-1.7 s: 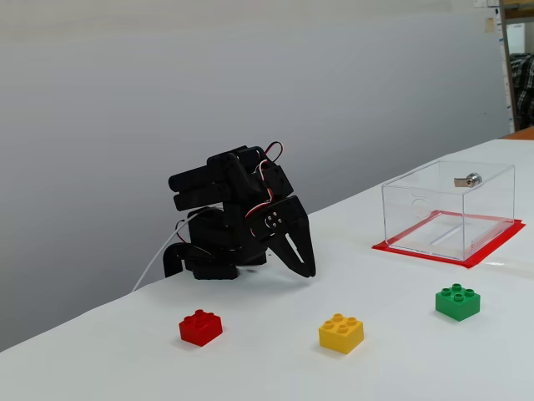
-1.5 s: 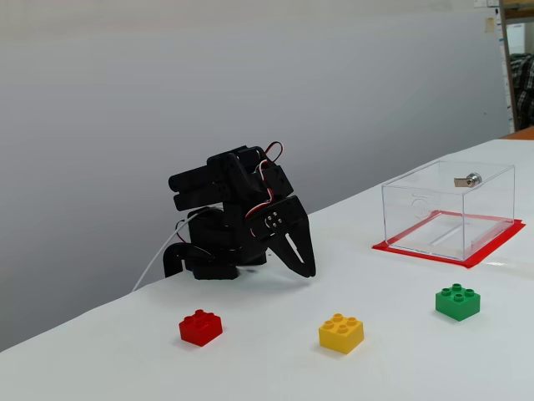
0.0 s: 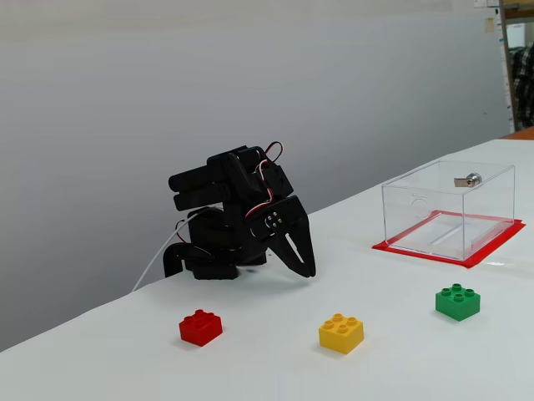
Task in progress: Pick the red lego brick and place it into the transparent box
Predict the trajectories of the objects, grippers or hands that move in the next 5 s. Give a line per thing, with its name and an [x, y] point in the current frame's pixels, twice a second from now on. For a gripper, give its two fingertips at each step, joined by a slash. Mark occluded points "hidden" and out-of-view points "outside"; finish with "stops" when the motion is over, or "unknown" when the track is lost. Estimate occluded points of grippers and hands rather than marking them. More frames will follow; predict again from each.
gripper: [309, 274]/[309, 274] [309, 274]/[309, 274] [309, 274]/[309, 274] [310, 274]/[310, 274] [324, 245]/[324, 245] [329, 205]/[329, 205] [321, 198]/[321, 198] [282, 210]/[282, 210] [233, 248]/[233, 248] [210, 263]/[210, 263] [206, 284]/[206, 284]

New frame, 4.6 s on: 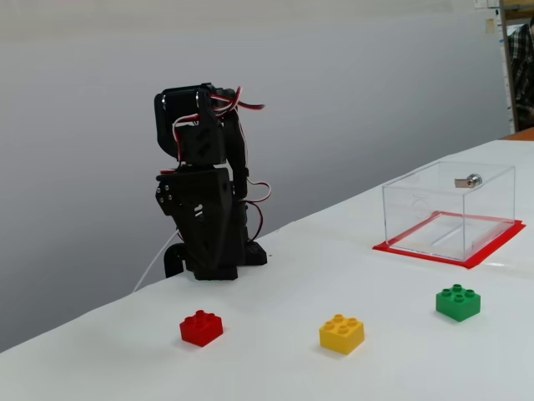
red lego brick: [201, 327] [201, 327] [201, 327] [201, 327] [201, 327] [201, 327] [203, 327] [202, 328] [201, 325] [199, 311] [216, 257]
gripper: [208, 266]/[208, 266] [205, 289]/[205, 289] [204, 297]/[197, 296] [199, 306]/[165, 303] [208, 314]/[174, 311] [221, 316]/[185, 315] [222, 325]/[187, 323] [217, 328]/[182, 326] [215, 330]/[191, 328] [215, 328]/[194, 327] [227, 274]/[203, 277]

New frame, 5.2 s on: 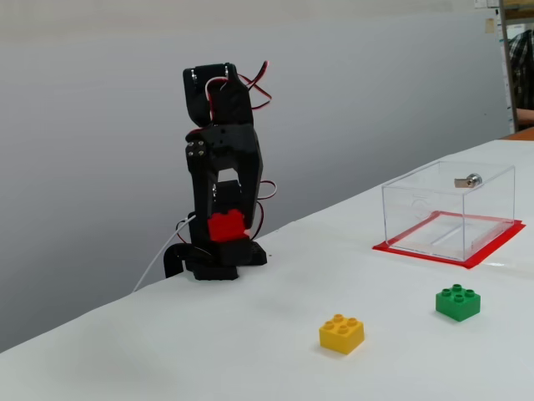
red lego brick: [228, 226] [296, 181] [364, 136] [399, 118] [426, 117] [436, 139] [441, 165] [447, 191] [433, 220] stops
gripper: [242, 247]/[216, 251] [306, 183]/[280, 191] [385, 148]/[369, 157] [409, 131]/[404, 138] [423, 126]/[426, 132] [422, 159]/[427, 164] [433, 164]/[439, 169] [428, 164]/[436, 170] [428, 163]/[443, 175] [428, 164]/[437, 171] [428, 163]/[428, 163]

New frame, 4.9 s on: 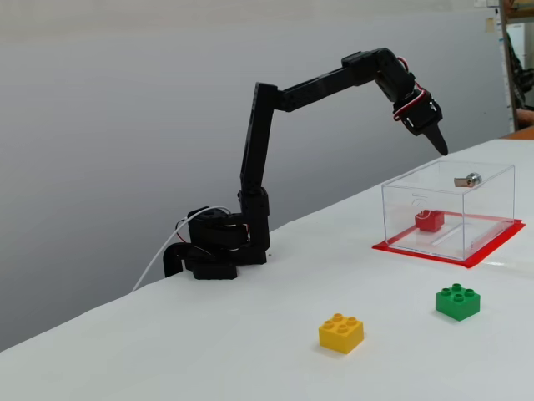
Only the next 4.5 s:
gripper: [428, 163]/[428, 163] [434, 131]/[435, 131] [414, 101]/[414, 101] [362, 134]/[362, 134] [339, 161]/[339, 161] [335, 199]/[335, 199] [345, 246]/[345, 246] [337, 266]/[337, 266] [311, 272]/[311, 272] [309, 273]/[308, 273]

